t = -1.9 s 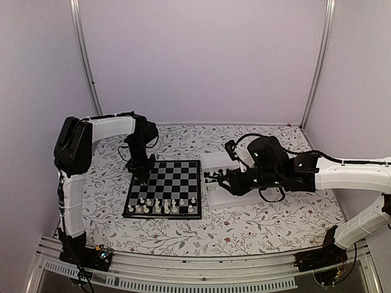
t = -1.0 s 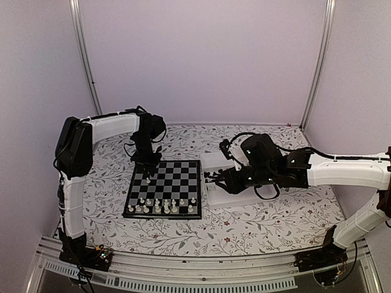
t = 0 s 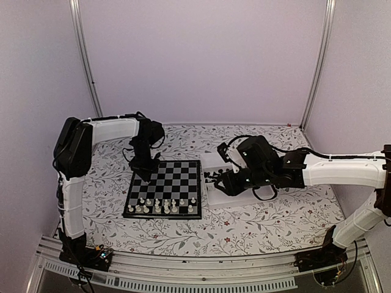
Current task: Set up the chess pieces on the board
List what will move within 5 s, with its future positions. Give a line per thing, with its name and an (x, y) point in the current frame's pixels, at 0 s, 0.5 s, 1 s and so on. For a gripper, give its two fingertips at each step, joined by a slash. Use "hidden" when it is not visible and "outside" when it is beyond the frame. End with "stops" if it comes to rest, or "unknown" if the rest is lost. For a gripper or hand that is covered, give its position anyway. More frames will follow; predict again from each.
white pawn: (148, 180) hidden hidden hidden (132, 202) stops
robot's left gripper: (146, 181)/(148, 181) (130, 193)/(132, 193) (130, 202)/(132, 202) (130, 202)/(133, 203) (127, 192)/(135, 194) (154, 150)/(164, 153) (154, 145)/(165, 147) (152, 150)/(162, 152) (152, 155)/(163, 158) (154, 158)/(164, 160) (153, 159)/(163, 161)
robot's right gripper: (215, 184)/(223, 181) (209, 183)/(217, 180) (205, 184)/(212, 180) (205, 183)/(212, 180) (220, 177)/(227, 175) (218, 194)/(224, 193) (207, 188)/(215, 189) (206, 186)/(214, 187) (222, 192)/(231, 192) (221, 194)/(230, 192) (222, 193)/(226, 192)

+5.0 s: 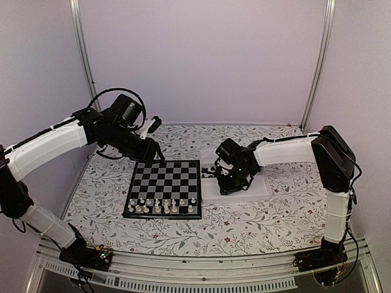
white knight: hidden hidden (200, 173) (196, 168) hidden (190, 165) (178, 189) (174, 204) (181, 206) (183, 208) (183, 209)
robot's left gripper: (154, 159)/(164, 161) (166, 154)/(175, 154) (189, 163)/(196, 159) (192, 165)/(197, 161) (195, 166)/(196, 164) (189, 159)/(190, 159) (173, 188)/(175, 188) (175, 200)/(176, 201) (182, 203)/(183, 204) (184, 205)/(185, 206) (183, 205)/(186, 208)
robot's right gripper: (222, 193)/(225, 192) (223, 189)/(226, 188) (204, 178)/(207, 177) (198, 172)/(202, 171) (196, 170)/(200, 169) (210, 184)/(220, 182) (220, 190)/(231, 188) (221, 191)/(233, 189) (223, 192)/(234, 190) (224, 193)/(235, 191) (225, 194)/(236, 192)

